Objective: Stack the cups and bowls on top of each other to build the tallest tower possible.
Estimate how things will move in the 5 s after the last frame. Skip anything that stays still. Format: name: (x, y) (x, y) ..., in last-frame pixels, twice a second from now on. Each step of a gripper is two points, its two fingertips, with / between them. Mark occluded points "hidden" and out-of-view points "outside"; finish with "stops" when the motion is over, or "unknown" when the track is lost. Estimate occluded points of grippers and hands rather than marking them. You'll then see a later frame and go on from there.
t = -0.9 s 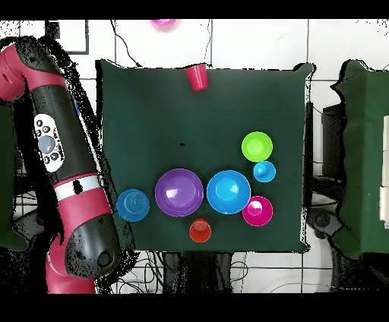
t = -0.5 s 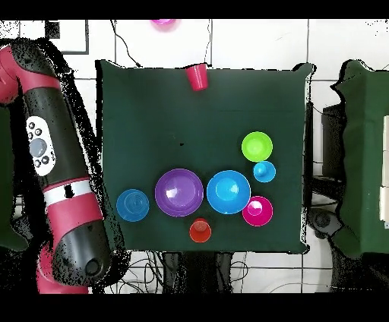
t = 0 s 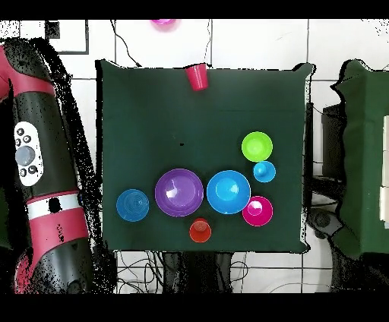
gripper: (46, 82)/(57, 76) (46, 78)/(59, 74) (62, 68)/(77, 67) (85, 68)/(99, 69) (96, 74)/(110, 74) (91, 80)/(105, 79) (85, 85)/(99, 84) (98, 97)/(112, 96) (114, 114)/(126, 113) (124, 129)/(136, 128) (132, 136)/(143, 135)

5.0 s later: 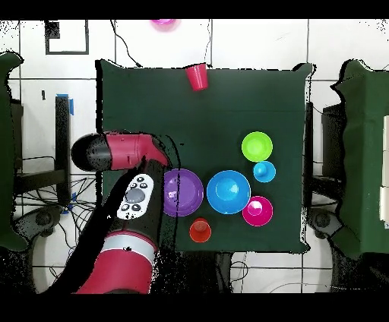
gripper: (135, 138)/(147, 137) (148, 141)/(160, 141) (156, 146)/(168, 145) (162, 149)/(174, 148) (172, 148)/(184, 148) (184, 145)/(197, 144) (192, 151)/(205, 150) (194, 161)/(206, 159) (194, 167)/(205, 164) (197, 169)/(208, 166) (207, 172)/(219, 169)

